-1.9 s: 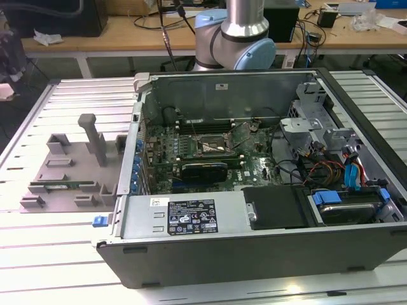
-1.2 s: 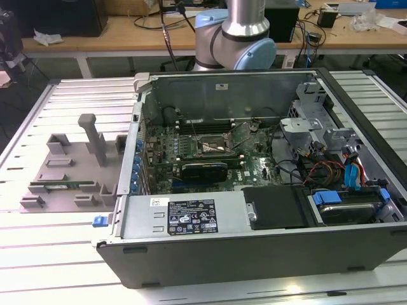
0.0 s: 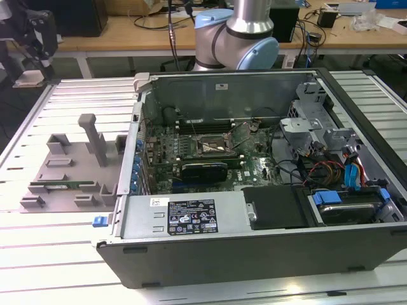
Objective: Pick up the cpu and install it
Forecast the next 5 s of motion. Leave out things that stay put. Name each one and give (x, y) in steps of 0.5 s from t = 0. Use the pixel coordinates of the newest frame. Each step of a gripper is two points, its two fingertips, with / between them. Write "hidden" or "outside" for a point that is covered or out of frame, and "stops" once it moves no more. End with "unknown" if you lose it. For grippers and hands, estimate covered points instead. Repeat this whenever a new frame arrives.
square silver CPU: (29, 79) (37, 78) (50, 78) (67, 77) (74, 77) (88, 76) (105, 76) (119, 75) (134, 75) (150, 74) (165, 74)
gripper: (48, 77)/(20, 77) (58, 76)/(30, 77) (71, 76)/(43, 77) (84, 76)/(56, 77) (95, 76)/(67, 77) (107, 76)/(79, 76) (120, 76)/(93, 76) (133, 75)/(106, 76) (149, 75)/(122, 76) (173, 75)/(147, 76) (180, 75)/(154, 75)

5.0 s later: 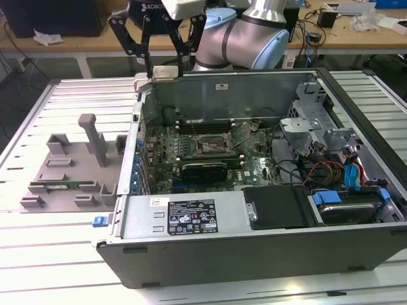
square silver CPU: (165, 74) (169, 78) (173, 84) (181, 93) (189, 102) (195, 110) (199, 112) (203, 115) (207, 118) (211, 121) (212, 125)
gripper: (180, 75)/(154, 75) (184, 79)/(158, 79) (187, 85)/(161, 86) (194, 94)/(169, 95) (201, 103)/(177, 104) (208, 112)/(185, 113) (211, 115)/(189, 116) (215, 117)/(193, 117) (220, 121)/(198, 121) (222, 123)/(201, 123) (223, 126)/(203, 126)

